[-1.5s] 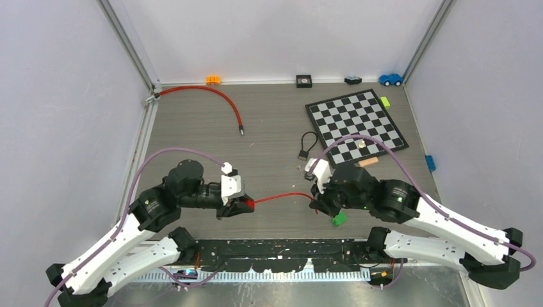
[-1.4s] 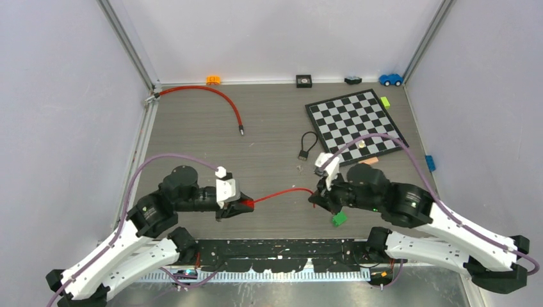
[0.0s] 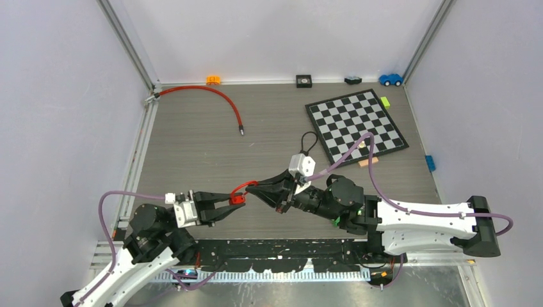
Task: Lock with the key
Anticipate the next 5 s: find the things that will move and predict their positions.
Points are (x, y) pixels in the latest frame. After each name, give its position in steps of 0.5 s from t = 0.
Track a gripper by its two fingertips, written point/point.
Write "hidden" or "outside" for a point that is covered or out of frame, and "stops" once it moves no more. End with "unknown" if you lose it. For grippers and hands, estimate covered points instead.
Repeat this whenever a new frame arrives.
red cable padlock: (241, 193) (241, 192) (241, 193) (239, 193) (236, 193) (236, 193) (234, 193) (230, 189) (225, 180) (224, 171) (225, 173)
robot's left gripper: (243, 194)/(245, 199) (242, 193)/(244, 199) (242, 193)/(244, 199) (244, 193)/(246, 199) (241, 191)/(243, 197) (241, 193)/(243, 198) (244, 193)/(246, 198) (244, 191)/(246, 196) (239, 184)/(242, 189) (243, 172)/(244, 176) (251, 178)/(251, 183)
robot's right gripper: (247, 186)/(247, 186) (246, 186)/(246, 186) (246, 189)/(246, 189) (241, 189)/(242, 188) (239, 191)/(239, 190) (240, 192)/(240, 192) (236, 191)/(237, 191) (241, 203)/(245, 195) (266, 211)/(274, 191) (268, 206)/(276, 186) (264, 205)/(269, 188)

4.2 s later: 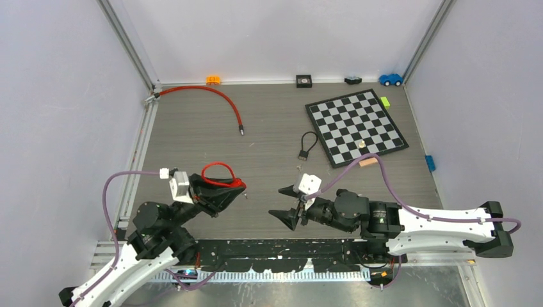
robot's right gripper: (270, 210)/(278, 191) (265, 203)/(272, 184) (263, 205)/(266, 192) (252, 205)/(256, 191) (246, 201)/(249, 193) (250, 194)/(252, 188) (250, 193)/(252, 187) (247, 193)/(250, 187) (244, 196)/(246, 190) stops

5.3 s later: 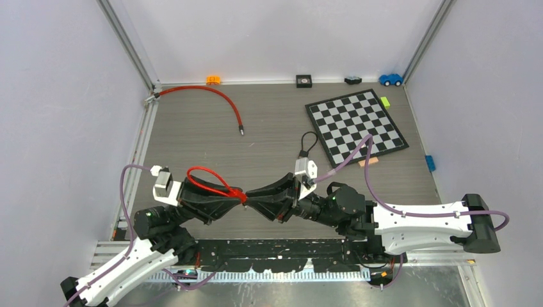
red cable padlock: (217, 185) (217, 184) (217, 183) (217, 182) (218, 183) (219, 185) (219, 185) (220, 180) stops
small silver keys: (246, 205) (246, 204) (247, 204) (247, 203) (247, 203) (247, 204) (246, 204) (246, 199) stops
robot's left gripper: (241, 188)/(240, 193) (241, 187)/(240, 193) (241, 185)/(241, 190) (241, 185)/(241, 191) (243, 187)/(243, 192) (244, 188)/(243, 193) (243, 188)/(243, 194) (243, 186)/(243, 191) (245, 176)/(245, 181) (245, 178)/(245, 183) (243, 181)/(243, 185)
robot's right gripper: (243, 201)/(245, 195) (244, 204)/(245, 201) (244, 211)/(245, 203) (254, 206)/(256, 194) (244, 209)/(247, 196) (244, 207)/(246, 197) (242, 204)/(243, 200) (242, 198)/(243, 195) (244, 187)/(246, 184) (246, 190)/(248, 187) (257, 199)/(257, 199)

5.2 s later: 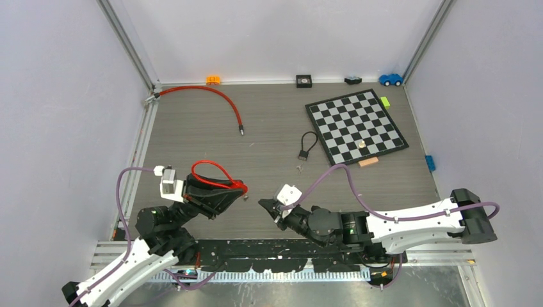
red cable padlock: (219, 177) (218, 177) (220, 179) (222, 180) (224, 182) (227, 183) (229, 185) (231, 186) (233, 188) (235, 190) (237, 191)
small silver keys: (245, 197) (248, 199) (249, 201) (249, 203) (250, 204) (251, 206) (252, 207) (253, 209) (254, 211) stops
robot's left gripper: (242, 181)/(242, 185) (241, 181)/(242, 185) (247, 180)/(248, 185) (252, 186)/(252, 191) (252, 191)/(252, 196) (252, 191)/(252, 197) (252, 191)/(251, 196) (252, 191)/(251, 196) (252, 185)/(252, 189) (254, 186)/(254, 190) (255, 195)/(254, 200)
robot's right gripper: (260, 200)/(260, 200) (263, 198)/(263, 198) (263, 195)/(268, 188) (260, 209)/(263, 194) (253, 207)/(255, 194) (248, 206)/(249, 200) (248, 205)/(249, 199) (248, 202)/(248, 202) (252, 193)/(252, 193) (251, 197)/(251, 197) (250, 212)/(250, 212)

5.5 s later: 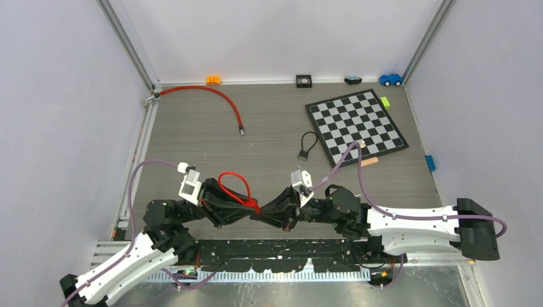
red cable padlock: (239, 193) (239, 193) (238, 193) (238, 193) (237, 193) (237, 193) (235, 198) (234, 203) (235, 197) (225, 192) (197, 190)
small silver keys: (256, 215) (257, 215) (258, 214) (259, 213) (259, 213) (260, 212) (259, 219) (258, 224) (259, 216) (252, 208) (232, 199)
robot's left gripper: (256, 199)/(255, 204) (257, 193)/(257, 197) (258, 191)/(258, 196) (256, 198)/(256, 203) (256, 192)/(256, 196) (254, 192)/(255, 196) (256, 206)/(255, 211) (253, 205)/(253, 210) (253, 196)/(254, 201) (236, 186)/(236, 192) (221, 186)/(221, 193)
robot's right gripper: (250, 216)/(250, 216) (253, 206)/(253, 206) (261, 204)/(261, 204) (257, 214)/(257, 214) (259, 203)/(259, 203) (258, 204)/(258, 204) (260, 225)/(260, 225) (260, 221)/(260, 221) (263, 208)/(263, 208) (288, 210)/(288, 210) (283, 216)/(294, 198)

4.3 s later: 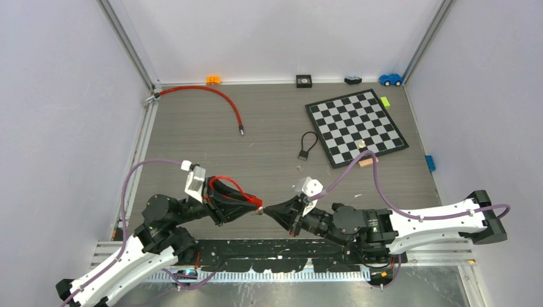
red cable padlock: (236, 193) (208, 191) (198, 188) (204, 193) (208, 199) (210, 201) (211, 203) (216, 204) (224, 205) (231, 205) (232, 204)
small silver keys: (260, 211) (240, 203) (234, 198) (240, 201) (243, 205) (245, 209) (245, 210) (248, 213) (254, 218) (259, 221) (260, 219)
robot's left gripper: (254, 196)/(254, 200) (220, 186)/(220, 193) (225, 185)/(225, 191) (234, 189)/(234, 195) (234, 194)/(234, 201) (236, 196)/(236, 203) (236, 197)/(236, 204) (243, 205)/(242, 212) (247, 206)/(246, 212) (250, 207)/(249, 213) (254, 205)/(253, 211)
robot's right gripper: (267, 207)/(267, 207) (293, 212)/(296, 207) (270, 212)/(279, 188) (256, 205)/(264, 179) (245, 215)/(247, 191) (241, 215)/(242, 199) (240, 206)/(240, 206) (247, 214)/(247, 214) (252, 214)/(252, 214) (256, 217)/(256, 217) (264, 213)/(264, 213)

